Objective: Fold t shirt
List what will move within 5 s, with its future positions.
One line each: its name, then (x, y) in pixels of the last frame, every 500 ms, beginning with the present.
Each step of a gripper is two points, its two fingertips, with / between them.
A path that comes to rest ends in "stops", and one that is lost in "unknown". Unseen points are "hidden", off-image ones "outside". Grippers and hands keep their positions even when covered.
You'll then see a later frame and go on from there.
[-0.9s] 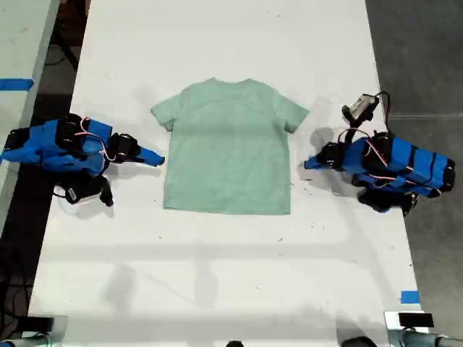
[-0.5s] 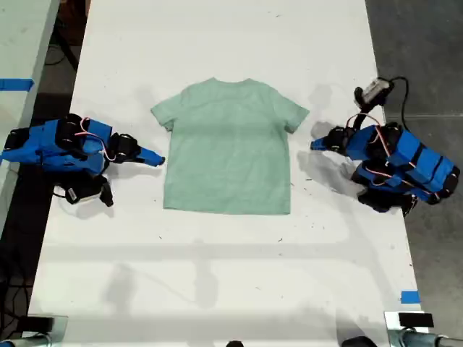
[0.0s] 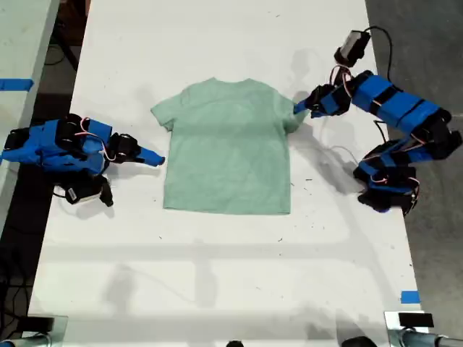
robot's right gripper: (310, 110)/(321, 115) (308, 112)/(318, 116) (286, 89)/(287, 89) (234, 124)/(239, 125) (279, 95)/(281, 95) (311, 155)/(312, 156) (311, 161)/(312, 161) stops

